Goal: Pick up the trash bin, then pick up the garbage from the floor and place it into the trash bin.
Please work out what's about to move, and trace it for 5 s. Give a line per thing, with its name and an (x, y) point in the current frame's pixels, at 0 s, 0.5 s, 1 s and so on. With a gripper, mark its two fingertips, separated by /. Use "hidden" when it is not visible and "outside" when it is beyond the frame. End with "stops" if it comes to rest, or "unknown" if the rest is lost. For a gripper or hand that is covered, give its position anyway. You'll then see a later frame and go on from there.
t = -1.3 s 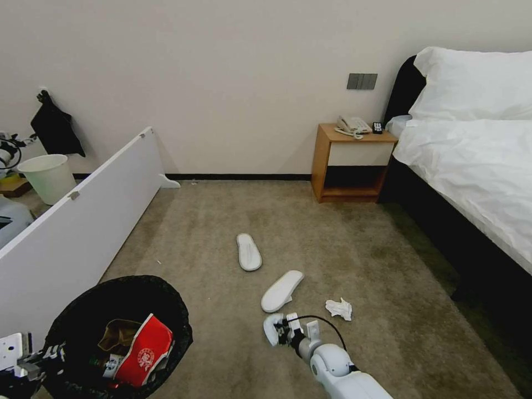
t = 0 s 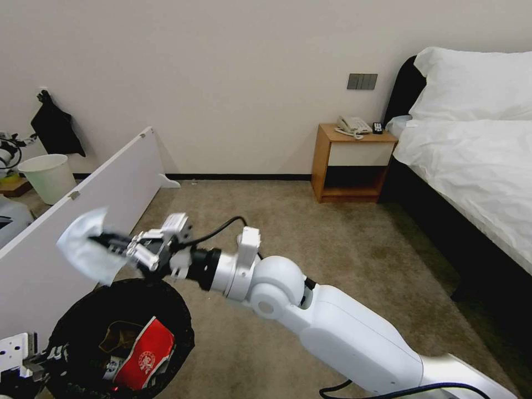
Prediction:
black-lined trash bin: (120, 343) (122, 344) (125, 345) (127, 346) (137, 350) (134, 347) (135, 343) (136, 353) stops
pale blue-white wrapper: (91, 247) (103, 277) (115, 306) (126, 336) (129, 377) (127, 374) (127, 369) (127, 378) stops
crumpled white tissue: hidden hidden hidden (339, 309) (339, 309) (339, 309) (339, 309) (339, 309) (339, 309) (341, 316) (345, 329)
white slipper: hidden hidden hidden (282, 292) (282, 292) (282, 292) (282, 292) (282, 292) (282, 292) (282, 298) (284, 310)
robot's left gripper: (66, 340)/(68, 340) (66, 339)/(68, 338) (70, 338)/(72, 337) (77, 342)/(79, 342) (88, 348)/(90, 347) (83, 343)/(85, 342) (86, 339)/(87, 338) (88, 351)/(90, 350) stops
robot's right gripper: (94, 244)/(94, 244) (124, 299)/(124, 299) (148, 312)/(147, 314) (147, 305)/(130, 334) (158, 293)/(133, 338) (198, 257)/(172, 290) (360, 235)/(328, 246) (450, 312)/(402, 312) (437, 340)/(390, 339) (433, 339)/(387, 339) (431, 339)/(385, 339)

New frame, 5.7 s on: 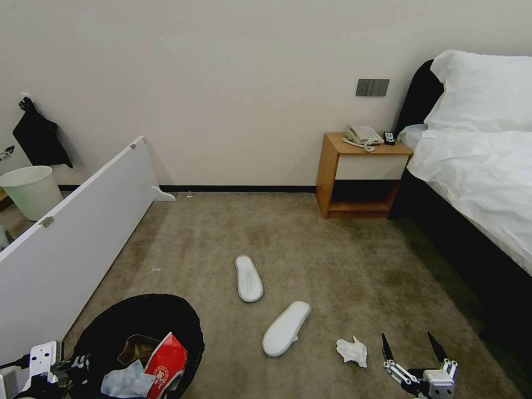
black-lined trash bin: (136, 356) (135, 355) (132, 356) (127, 357) (126, 357) (125, 357) (125, 357) (126, 356) stops
pale blue-white wrapper: (127, 381) (126, 381) (123, 382) (119, 385) (118, 385) (117, 385) (117, 385) (118, 384) stops
crumpled white tissue: (352, 352) (355, 362) (355, 363) (355, 363) (355, 363) (355, 363) (355, 363) (355, 363) (355, 362) (357, 353) (349, 320)
robot's left gripper: (89, 351)/(90, 350) (88, 350)/(90, 350) (84, 353)/(85, 352) (77, 354)/(79, 354) (76, 356)/(78, 355) (74, 356)/(76, 356) (75, 356)/(77, 356) (75, 355)/(77, 355) (75, 356)/(76, 355) (75, 353)/(77, 352) (78, 352)/(80, 351)
robot's right gripper: (430, 338)/(384, 339) (429, 339)/(384, 341) (419, 367)/(379, 372) (396, 373)/(362, 379) (379, 362)/(348, 366) (372, 364)/(342, 368) (373, 365)/(343, 367) (366, 363)/(344, 364) (360, 366)/(355, 366) (360, 360)/(360, 360) (358, 323)/(358, 323)

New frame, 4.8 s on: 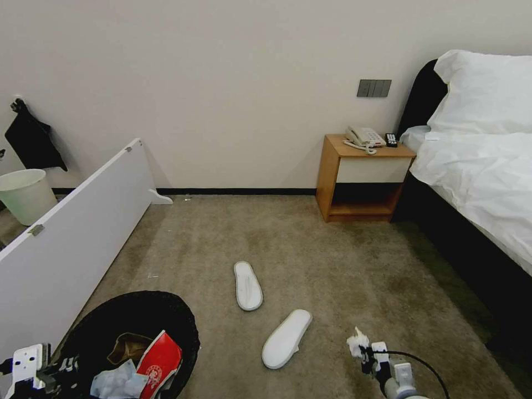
crumpled white tissue: (358, 342) (338, 295) (250, 288) (162, 282) (75, 275) (95, 297) (116, 319) (131, 342) (143, 367) stops
robot's left gripper: (77, 351)/(78, 351) (80, 352)/(81, 351) (79, 348)/(80, 348) (78, 347)/(80, 346) (79, 345)/(81, 344) (76, 343)/(78, 342) (81, 341)/(82, 341) (86, 344)/(88, 344) (85, 343)/(87, 342) (83, 343)/(85, 343) (79, 343)/(81, 343)
robot's right gripper: (361, 346)/(361, 346) (337, 297)/(337, 297) (258, 235)/(258, 235) (137, 222)/(137, 223) (88, 283)/(87, 283) (142, 311)/(142, 311) (138, 326)/(138, 326) (136, 322)/(123, 341) (149, 311)/(119, 355) (178, 277)/(149, 313) (252, 218)/(222, 229)

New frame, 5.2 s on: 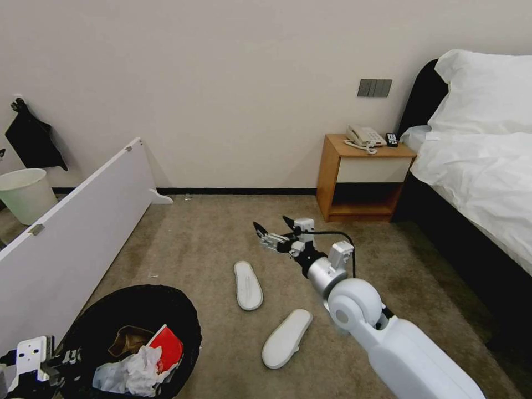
white slipper: (286, 339) (286, 339) (286, 339) (286, 339) (286, 339) (286, 340) (287, 346) (288, 354) (288, 362) stops
robot's right gripper: (282, 218)/(252, 224) (300, 261)/(271, 264) (339, 300)/(307, 302) (365, 324)/(329, 328) (367, 331)/(331, 336) (366, 330)/(330, 336) (364, 330)/(329, 336) (363, 329)/(328, 335) (356, 337)/(322, 340) (311, 353)/(282, 351) (308, 365)/(282, 356)

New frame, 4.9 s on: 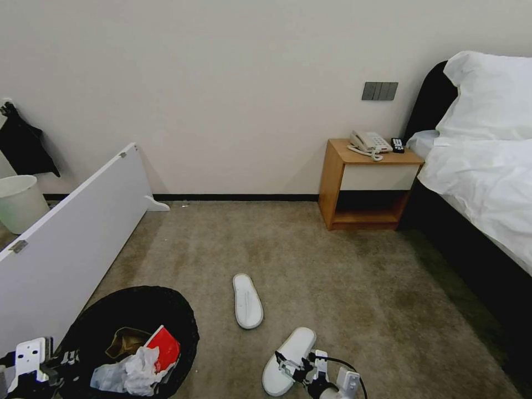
robot's right gripper: (305, 364)/(279, 356) (315, 361)/(291, 349) (314, 356)/(291, 342) (317, 360)/(294, 345) (315, 362)/(292, 347) (312, 360)/(288, 346) (310, 359)/(287, 345) (310, 358)/(287, 344) (308, 356)/(285, 342) (305, 355)/(285, 343) (300, 350)/(292, 345)

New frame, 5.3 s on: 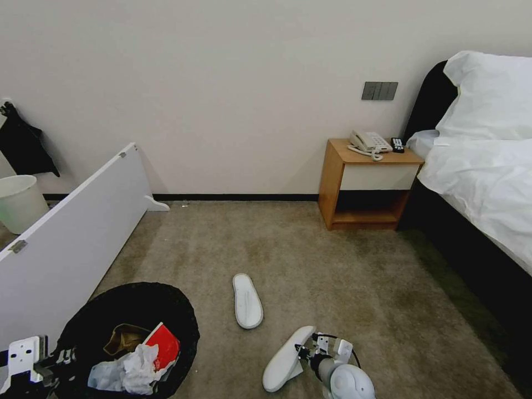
black-lined trash bin: (126, 345) (129, 346) (132, 348) (135, 352) (137, 353) (139, 353) (140, 351) (140, 349) stops
pale blue-white wrapper: (115, 374) (117, 375) (120, 375) (123, 377) (124, 379) (126, 380) (127, 377) (127, 375) stops
crumpled white tissue: (141, 368) (143, 370) (146, 371) (147, 374) (148, 375) (150, 376) (152, 373) stops
white slipper: (288, 359) (297, 344) (294, 282) (244, 175) (171, 170) (109, 198) (144, 253) (144, 284) (141, 303) (139, 319) (140, 327)
robot's left gripper: (73, 342)/(75, 342) (76, 342)/(78, 341) (82, 339)/(84, 339) (84, 345)/(86, 345) (87, 347)/(89, 347) (88, 346)/(90, 345) (89, 342)/(91, 342) (89, 340)/(91, 340) (91, 340)/(92, 339) stops
robot's right gripper: (298, 348)/(297, 348) (303, 343)/(302, 343) (310, 272)/(310, 272) (248, 167)/(248, 167) (151, 122)/(151, 122) (122, 207)/(122, 207) (158, 266)/(158, 267) (151, 292)/(150, 293) (147, 316)/(147, 316) (144, 327)/(144, 327) (145, 331)/(145, 331)

